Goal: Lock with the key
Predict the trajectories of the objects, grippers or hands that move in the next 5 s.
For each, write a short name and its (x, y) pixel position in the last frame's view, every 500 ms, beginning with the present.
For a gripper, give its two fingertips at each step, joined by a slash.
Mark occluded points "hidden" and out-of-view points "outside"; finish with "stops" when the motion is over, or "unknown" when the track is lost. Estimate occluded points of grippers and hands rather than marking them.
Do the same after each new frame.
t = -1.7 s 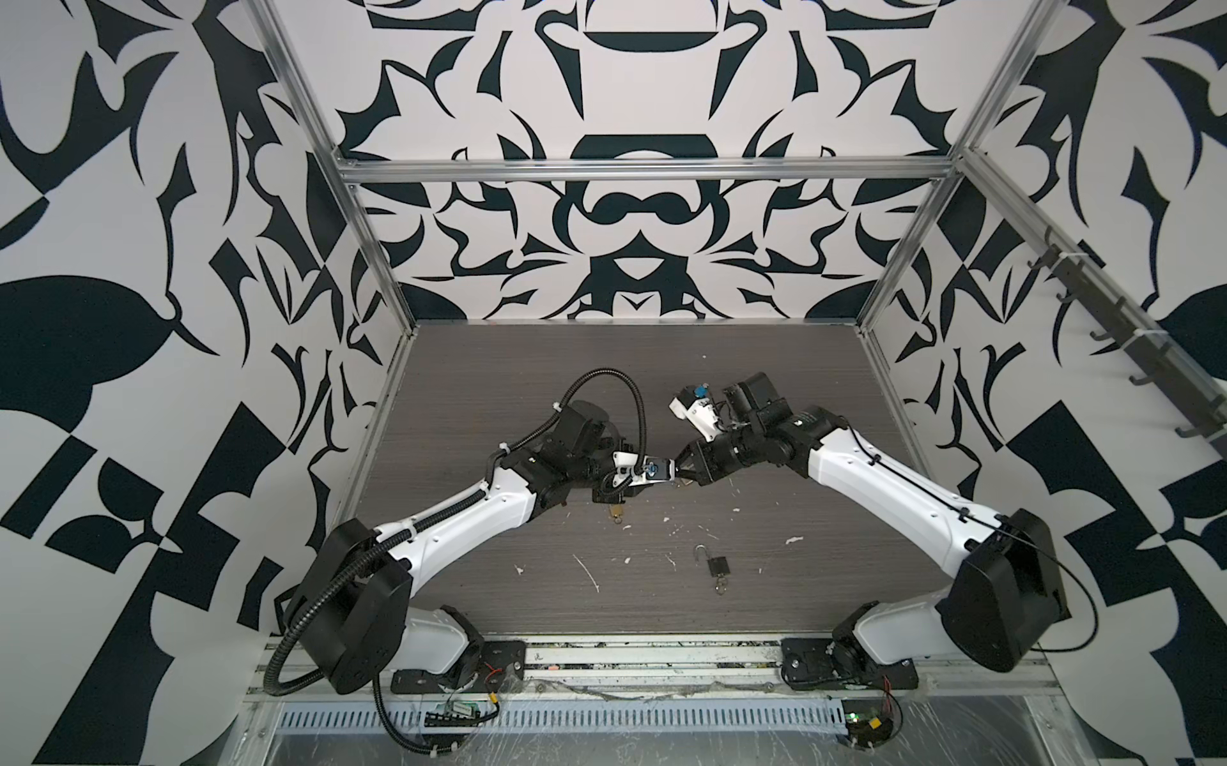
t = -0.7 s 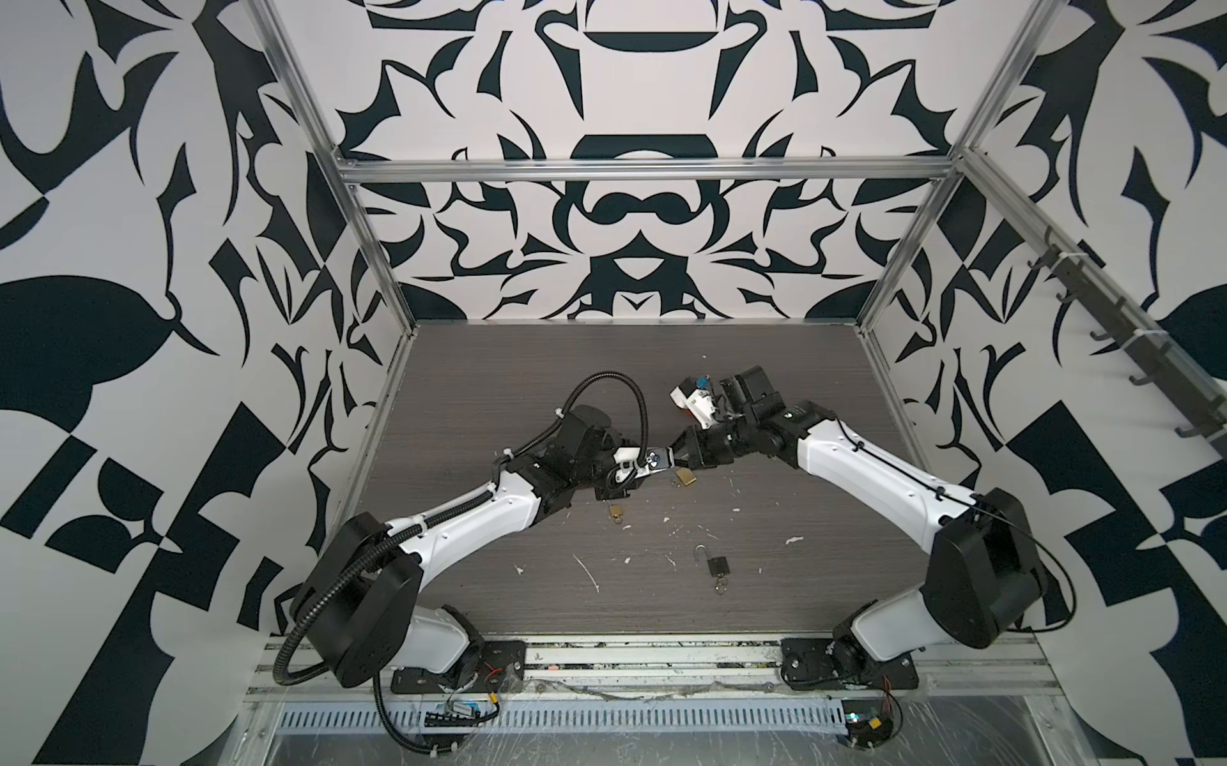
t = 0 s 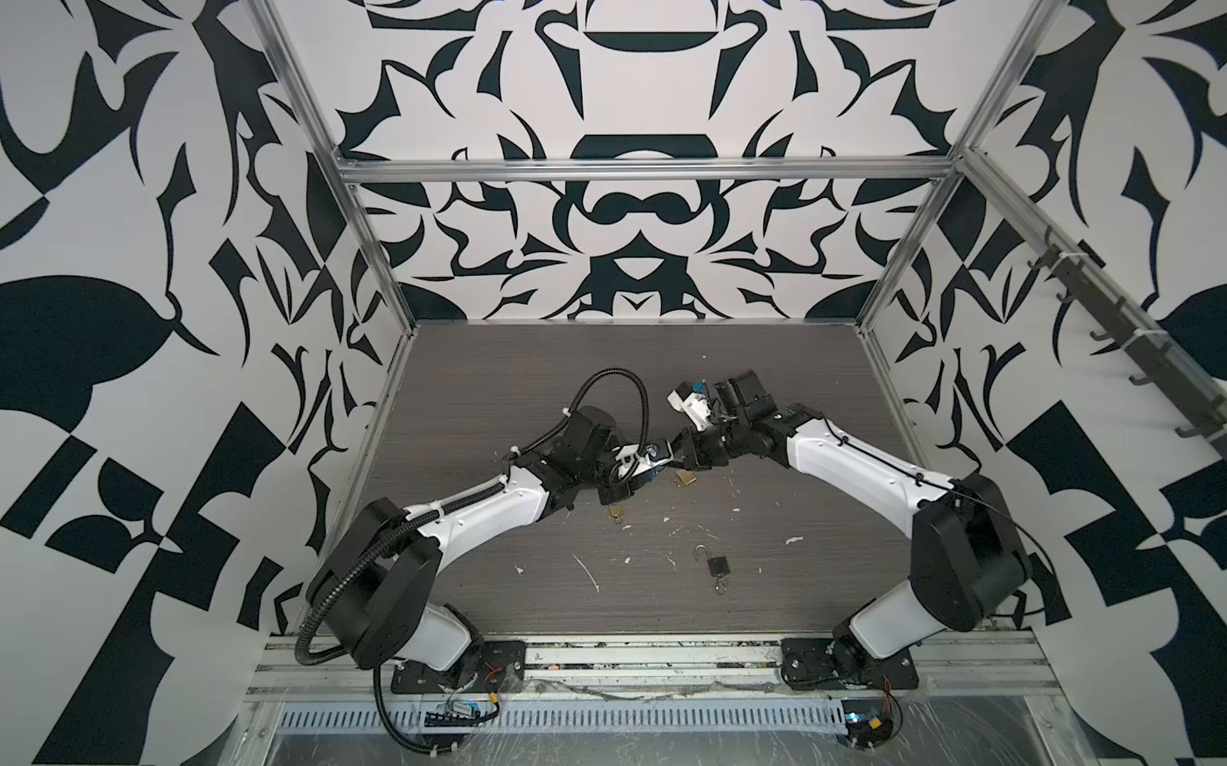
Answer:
blue padlock: (644, 473) (642, 464) (638, 456) (633, 450) (627, 446) (624, 443) (623, 442) (623, 420) (615, 390) (601, 384) (594, 394)
robot's left gripper: (647, 459)/(652, 478) (641, 455)/(648, 472) (636, 442)/(645, 458) (628, 437)/(638, 452) (624, 434)/(634, 448) (620, 430)/(631, 443) (618, 432)/(630, 445) (622, 408)/(634, 423) (605, 382)/(622, 392) (598, 388)/(610, 380) (594, 401)/(604, 391)
robot's right gripper: (658, 463)/(659, 463) (650, 458)/(652, 458) (644, 444)/(645, 444) (635, 440)/(637, 440) (630, 439)/(631, 438) (626, 435)/(628, 435) (622, 440)/(624, 440) (636, 420)/(644, 419) (664, 427)/(681, 422) (642, 439)/(658, 427) (622, 410)/(635, 403)

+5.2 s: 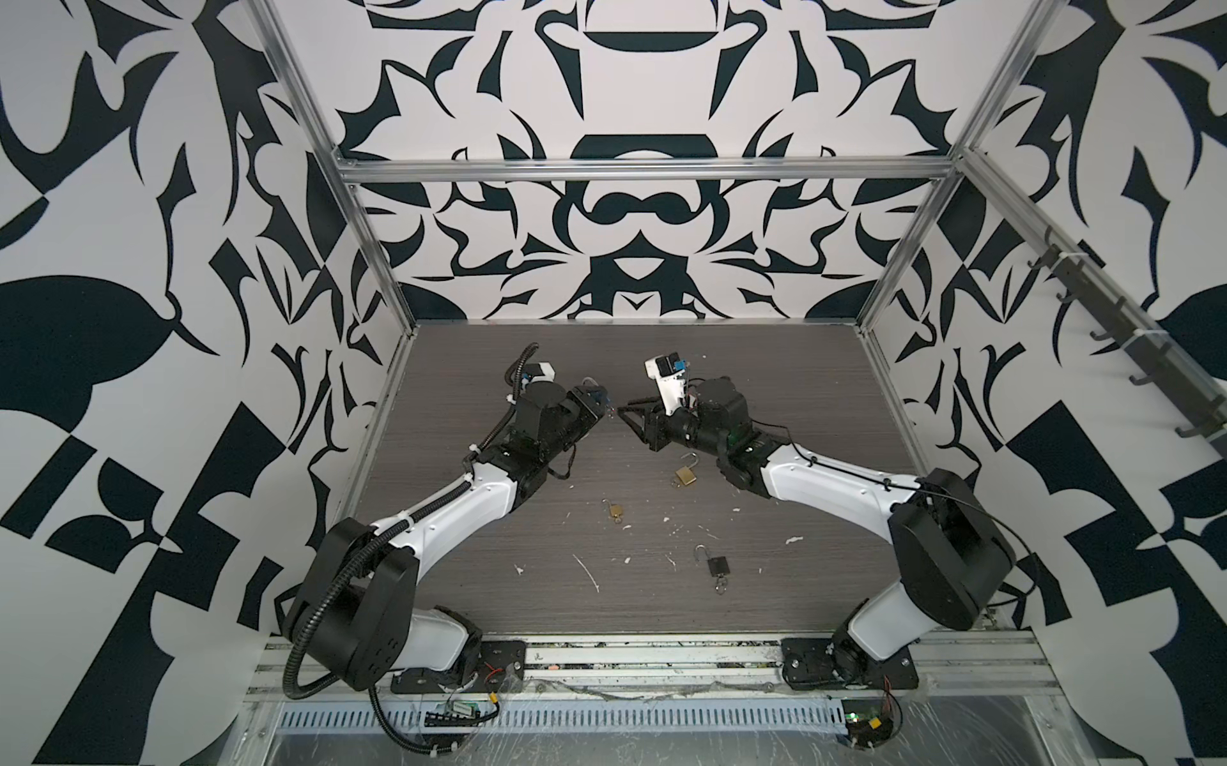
blue padlock: (592, 394) (591, 394) (591, 394) (575, 383) hidden hidden hidden (575, 450) stops
robot's left gripper: (593, 400)/(602, 390) (591, 399)/(601, 389) (590, 400)/(600, 389) (582, 395)/(591, 384) (564, 365)/(578, 357) (584, 423)/(599, 427) (572, 438)/(587, 444) (569, 443)/(584, 449) (563, 442)/(586, 451) (529, 388)/(567, 396) (513, 387)/(563, 389)
robot's right gripper: (618, 411)/(628, 405) (611, 414)/(616, 411) (608, 411)/(608, 411) (608, 417)/(609, 417) (637, 451)/(637, 451) (647, 447)/(648, 447) (640, 446)/(641, 446) (638, 449)/(638, 449) (635, 448)/(636, 448) (621, 451)/(621, 451) (602, 457)/(603, 457)

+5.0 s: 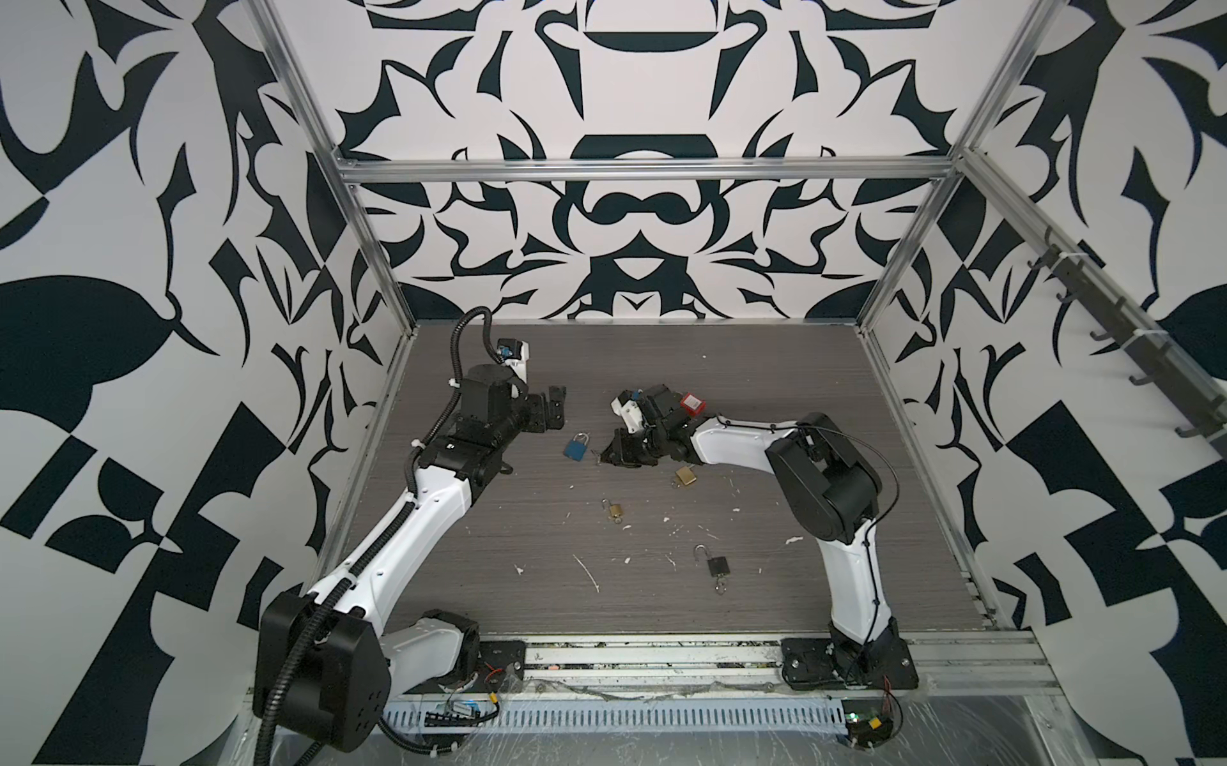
red padlock: (692, 406) (692, 406) (692, 406) (692, 406) (692, 406) (692, 406) (692, 406) (692, 406) hidden hidden (640, 435)
robot's left gripper: (513, 387)/(563, 389) (514, 380)/(563, 383) (515, 380)/(565, 383) (515, 380)/(565, 383) (515, 380)/(565, 384) (509, 381)/(559, 380) (569, 354)/(613, 370) (646, 416)/(666, 462) (632, 425)/(653, 472) (626, 425)/(649, 470) (614, 409)/(641, 456)
robot's right gripper: (602, 457)/(603, 457) (597, 456)/(597, 456) (591, 457)/(594, 457) (587, 459)/(592, 460) (581, 461)/(589, 462) (627, 422)/(640, 424) (701, 417)/(733, 421) (687, 404)/(722, 404) (675, 408)/(703, 398) (658, 427)/(675, 415) (640, 442)/(650, 431)

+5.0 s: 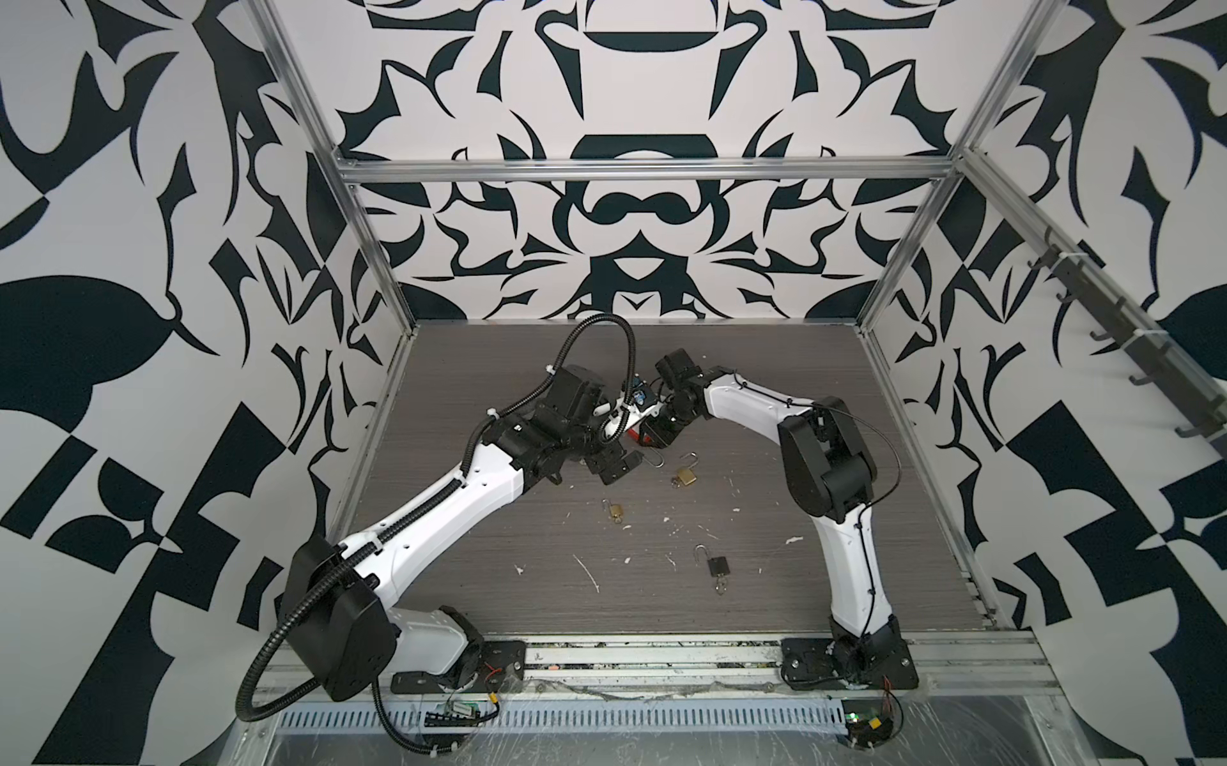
red padlock: (640, 435) (644, 437) (644, 437) (646, 438) (648, 439) (647, 439) (644, 443) (643, 446) (647, 441) (654, 410) (654, 407)
robot's left gripper: (613, 408)/(640, 455) (612, 402)/(624, 455) (635, 388)/(634, 432) (651, 410)/(647, 449) (651, 417)/(648, 449) (650, 422)/(648, 448) (634, 428)/(636, 451) (629, 430)/(631, 447) (629, 436)/(633, 453) (638, 388)/(648, 405) (636, 401)/(645, 419)
robot's right gripper: (640, 442)/(650, 431) (659, 420)/(678, 405) (715, 430)/(741, 430) (717, 432)/(743, 432) (717, 433)/(743, 434) (717, 434)/(744, 435) (717, 433)/(743, 434) (717, 434)/(743, 435) (715, 431)/(741, 434) (704, 389)/(722, 395) (678, 400)/(689, 414)

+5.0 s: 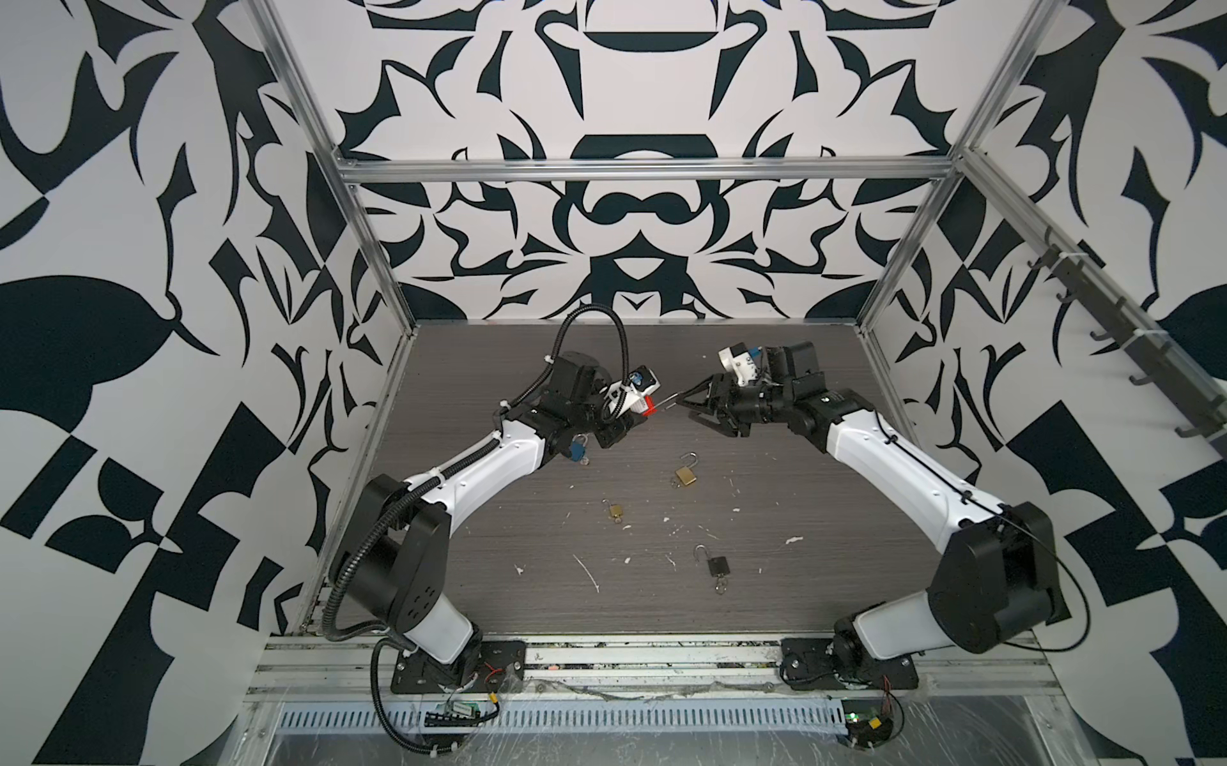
red padlock: (654, 406) (658, 423) (656, 421) (659, 423) (658, 422) (658, 426) (660, 428) (662, 431) (665, 430) (668, 423) (671, 416)
robot's left gripper: (635, 400)/(645, 418) (638, 412)/(645, 431) (637, 409)/(644, 429) (641, 408)/(648, 428) (640, 405)/(648, 425) (643, 414)/(650, 434) (645, 419)/(652, 439) (648, 424)/(654, 444) (652, 425)/(658, 445) (658, 420)/(664, 440) (658, 412)/(668, 430)
robot's right gripper: (679, 399)/(691, 413) (680, 402)/(683, 407) (678, 401)/(688, 414) (677, 402)/(687, 415) (677, 405)/(687, 419) (679, 412)/(682, 416) (678, 412)/(679, 413) (676, 418)/(676, 418) (673, 422)/(674, 423) (668, 424)/(673, 425) (684, 404)/(702, 404)

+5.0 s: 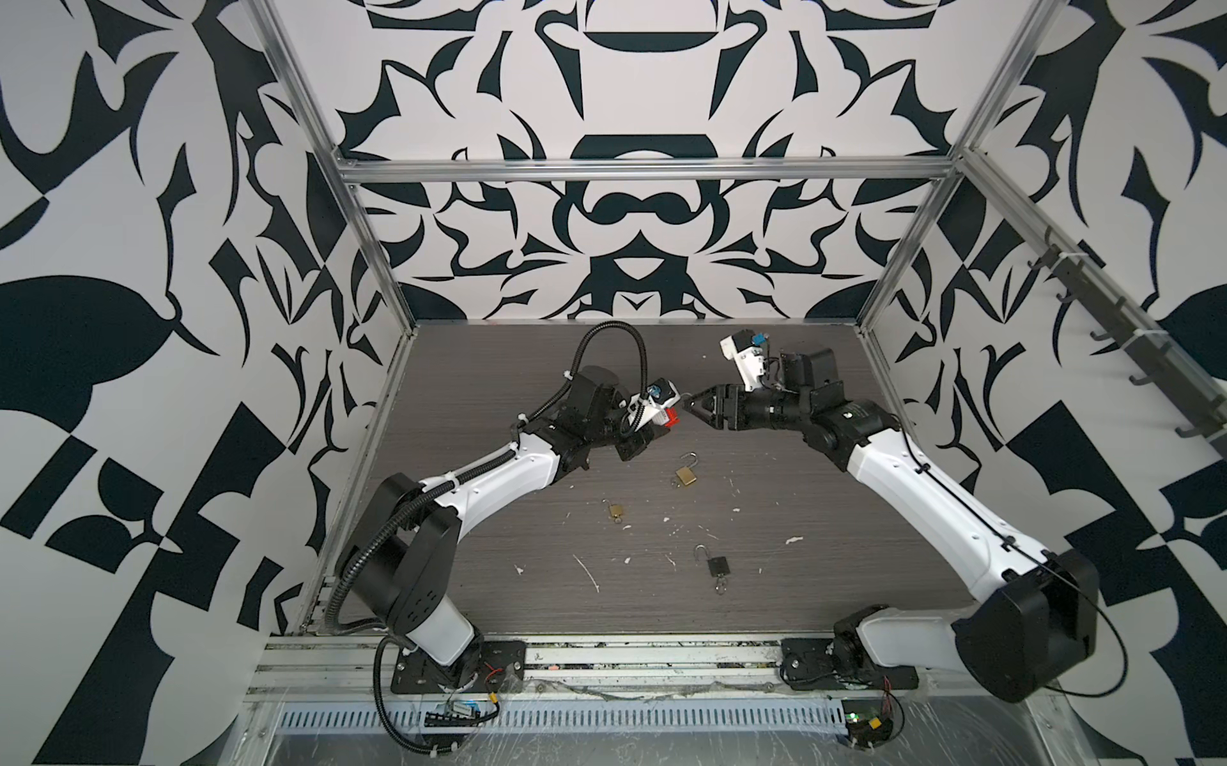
red padlock: (671, 416) (672, 411) (672, 406) (673, 399) (667, 371) stops
robot's left gripper: (658, 412)/(668, 430) (663, 405)/(675, 421) (665, 404)/(677, 419) (657, 396)/(680, 426) (610, 395)/(632, 415) (621, 391)/(633, 399) (632, 378)/(642, 387) (642, 378)/(650, 385) stops
robot's right gripper: (684, 404)/(702, 404) (672, 407)/(689, 409) (664, 404)/(672, 405) (666, 398)/(671, 400) (666, 364)/(669, 365) (660, 364)/(662, 365) (660, 365)/(662, 366) stops

